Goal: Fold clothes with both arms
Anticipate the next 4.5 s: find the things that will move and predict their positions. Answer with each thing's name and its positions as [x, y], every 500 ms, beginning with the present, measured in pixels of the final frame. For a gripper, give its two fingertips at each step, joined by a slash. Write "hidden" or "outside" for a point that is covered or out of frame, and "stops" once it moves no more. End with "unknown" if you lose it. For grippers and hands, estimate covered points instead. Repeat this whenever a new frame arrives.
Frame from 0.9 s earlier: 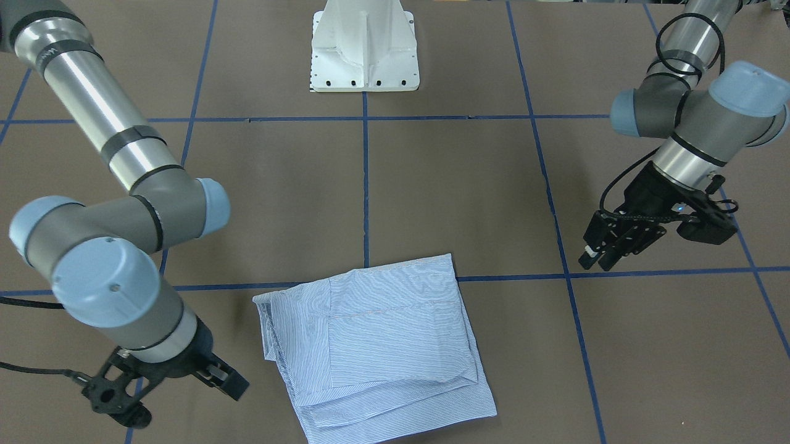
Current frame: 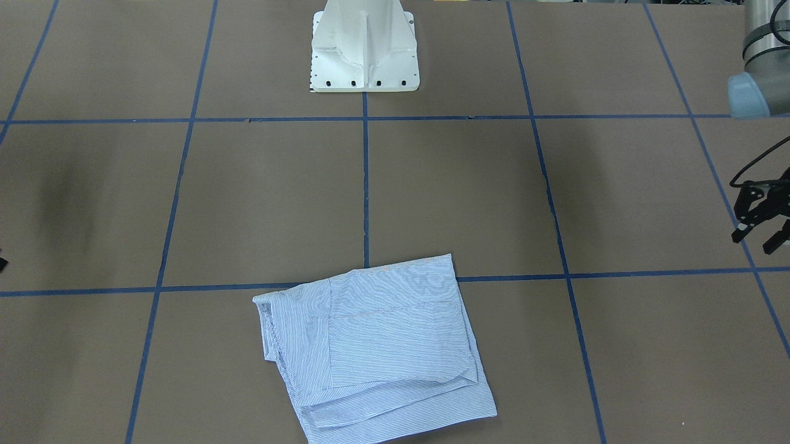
robot's left gripper: [771, 246]/[742, 236] outside/[777, 196] outside/[766, 161] outside/[759, 149] outside/[757, 149] outside/[754, 148] outside/[756, 150] outside/[771, 140] outside/[761, 126] outside/[754, 119]

